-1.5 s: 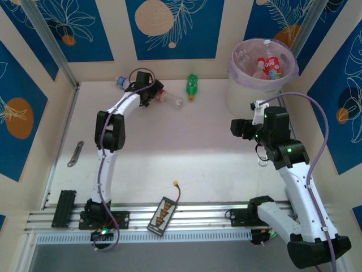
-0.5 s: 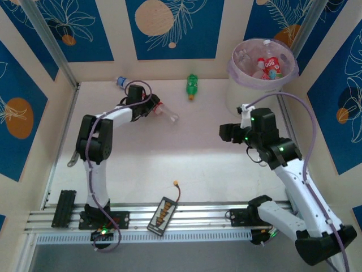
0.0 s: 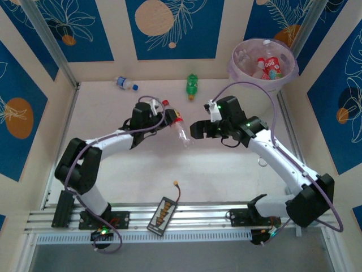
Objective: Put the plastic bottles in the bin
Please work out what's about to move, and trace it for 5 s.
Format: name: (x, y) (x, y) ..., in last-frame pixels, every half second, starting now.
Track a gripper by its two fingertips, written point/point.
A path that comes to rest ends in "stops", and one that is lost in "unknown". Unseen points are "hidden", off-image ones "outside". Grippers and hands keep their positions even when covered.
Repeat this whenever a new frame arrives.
clear bottle with red label: (178, 124) (180, 124) (183, 123) (212, 100) (269, 44) (271, 36) (267, 39) (262, 51) (257, 59) (256, 60) hidden
robot's left gripper: (169, 118)/(176, 114) (174, 117)/(179, 113) (174, 117)/(181, 111) (159, 114)/(167, 106) (152, 122)/(164, 115) (150, 125)/(163, 117) (149, 126)/(161, 118) stops
robot's right gripper: (193, 131)/(208, 129) (181, 134)/(193, 133) (180, 134)/(187, 133) (202, 117)/(210, 116) (260, 59)/(270, 60) (267, 54)/(276, 53) (264, 55)/(276, 52) (262, 57)/(280, 52) (267, 50)/(281, 47) (264, 59)/(276, 57) (254, 46)/(273, 45)

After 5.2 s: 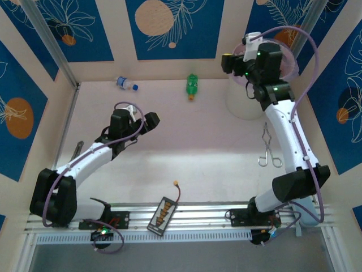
green plastic bottle: (192, 86) (192, 86) (192, 86) (192, 86) (192, 86) (193, 86) (194, 85) (190, 84) (183, 83) stops
robot's left gripper: (143, 126)/(157, 118) (140, 130)/(154, 123) (139, 132)/(153, 125) (139, 132)/(154, 125) (140, 133)/(154, 126) (140, 133)/(154, 126) (140, 133)/(154, 126) (139, 132)/(153, 125) (139, 131)/(153, 124) (140, 126)/(154, 119) (148, 110)/(163, 104)
robot's right gripper: (228, 56)/(248, 53) (189, 83)/(208, 79) (184, 80)/(202, 79) (187, 88)/(204, 89) (186, 93)/(202, 96) (188, 91)/(200, 95) (190, 92)/(198, 95) (186, 93)/(194, 94) (183, 81)/(197, 85) (179, 88)/(191, 94) (178, 87)/(186, 93)

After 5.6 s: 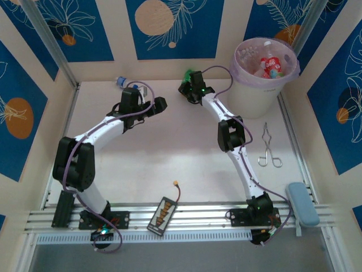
green plastic bottle: (187, 82) (187, 75) (186, 69) (205, 54) (268, 47) (284, 51) (284, 56) (284, 61) (283, 64) stops
robot's left gripper: (150, 110)/(164, 104) (149, 113)/(164, 106) (145, 117)/(159, 110) (141, 119)/(155, 112) (136, 102)/(151, 94) (131, 101)/(146, 92) (126, 98)/(139, 88) (128, 100)/(139, 88) (129, 94)/(137, 81) (130, 91)/(135, 78) (130, 90)/(133, 82)
robot's right gripper: (182, 90)/(186, 93) (183, 92)/(187, 94) (181, 98)/(185, 100) (198, 73)/(204, 73) (267, 60)/(272, 63) (273, 65)/(278, 69) (274, 61)/(282, 67) (269, 56)/(279, 64) (247, 72)/(259, 78) (246, 75)/(258, 79) (245, 78)/(258, 83)

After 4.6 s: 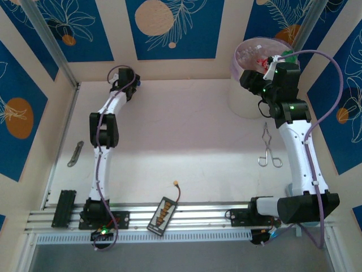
clear bottle with blue label: (126, 80) (124, 82) (121, 84) (133, 91) (148, 100) (160, 107) (168, 111) (176, 115) (184, 115) (199, 100) (264, 49)
robot's left gripper: (130, 91)/(135, 79) (130, 90)/(133, 83) (129, 92)/(131, 87) (130, 101)/(132, 97) (143, 106)/(146, 104) (164, 132)/(167, 132) (175, 136)/(177, 137) (178, 137)/(180, 138) (179, 135)/(184, 137) (176, 135)/(185, 140) (173, 136)/(184, 140)
robot's right gripper: (246, 75)/(259, 79) (245, 79)/(258, 83) (247, 79)/(260, 83) (242, 86)/(256, 89) (222, 98)/(234, 99) (188, 116)/(198, 118) (175, 119)/(185, 122) (177, 118)/(185, 120) (181, 116)/(187, 118) (197, 102)/(203, 104) (258, 53)/(266, 56)

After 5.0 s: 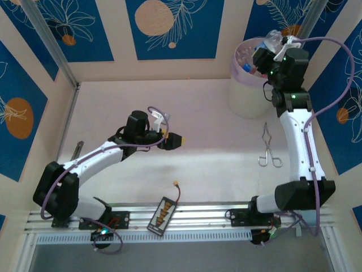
clear bottle with blue label: (264, 49) (273, 48) (273, 48) (266, 58) (261, 57) stops
robot's left gripper: (173, 136)/(184, 140) (171, 136)/(182, 140) (170, 137)/(181, 140) (170, 137)/(181, 140) (169, 136)/(180, 139) (149, 130)/(164, 132) (112, 131)/(133, 131) (95, 146)/(116, 145) (100, 136)/(120, 135) (104, 131)/(124, 131) (104, 130)/(124, 130)
robot's right gripper: (260, 51)/(268, 55) (271, 49)/(280, 52) (268, 49)/(281, 53) (267, 47)/(283, 52) (269, 39)/(282, 43) (253, 59)/(266, 63) (229, 105)/(250, 105) (228, 133)/(249, 133) (228, 127)/(248, 126) (231, 127)/(250, 127) (232, 127)/(251, 127)

